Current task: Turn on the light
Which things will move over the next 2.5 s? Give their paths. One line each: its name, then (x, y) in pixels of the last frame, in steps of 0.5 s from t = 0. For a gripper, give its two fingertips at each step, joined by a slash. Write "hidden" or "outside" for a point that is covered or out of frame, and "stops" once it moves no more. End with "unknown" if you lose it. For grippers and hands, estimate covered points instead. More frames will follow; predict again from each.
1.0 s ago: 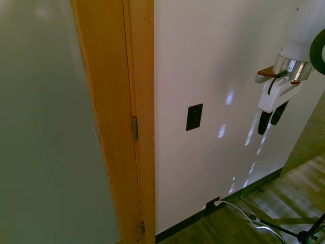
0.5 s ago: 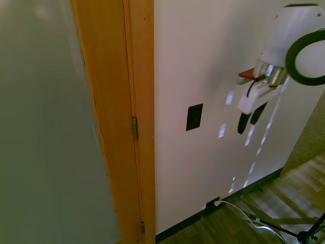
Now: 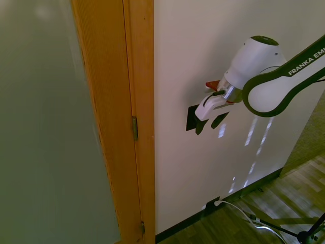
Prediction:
robot gripper: (198, 134)/(213, 128) (192, 126)/(209, 123) (187, 126)/(200, 124) (192, 124)/(197, 124) (195, 122)/(198, 122) (197, 122)/(199, 122)

